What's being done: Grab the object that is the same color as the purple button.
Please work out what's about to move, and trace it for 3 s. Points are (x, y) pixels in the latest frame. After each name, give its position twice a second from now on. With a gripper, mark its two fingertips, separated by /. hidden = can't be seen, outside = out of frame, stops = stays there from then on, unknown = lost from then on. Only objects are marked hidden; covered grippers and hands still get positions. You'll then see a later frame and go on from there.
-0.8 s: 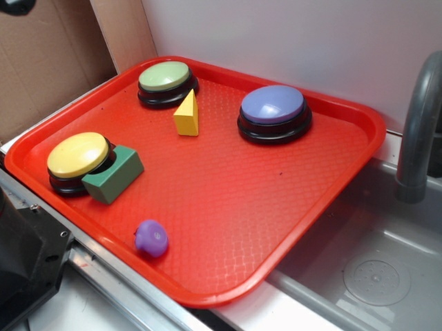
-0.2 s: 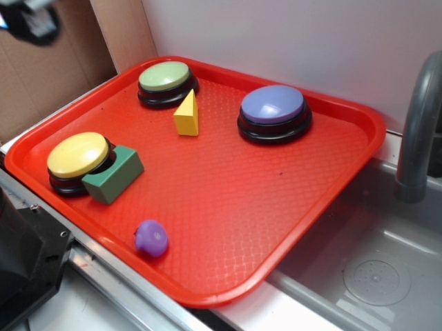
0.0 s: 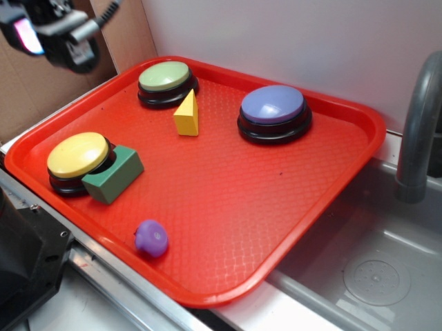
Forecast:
small purple toy: (151, 239) (151, 239) (149, 239) (144, 240) (140, 214) (136, 146) (132, 79)
robot's right gripper: (46, 56)/(83, 66) (118, 174)/(163, 192) (133, 229)/(179, 253) (137, 245)/(172, 264) (139, 242)/(170, 259) (148, 177)/(180, 191) (131, 95)/(162, 106)

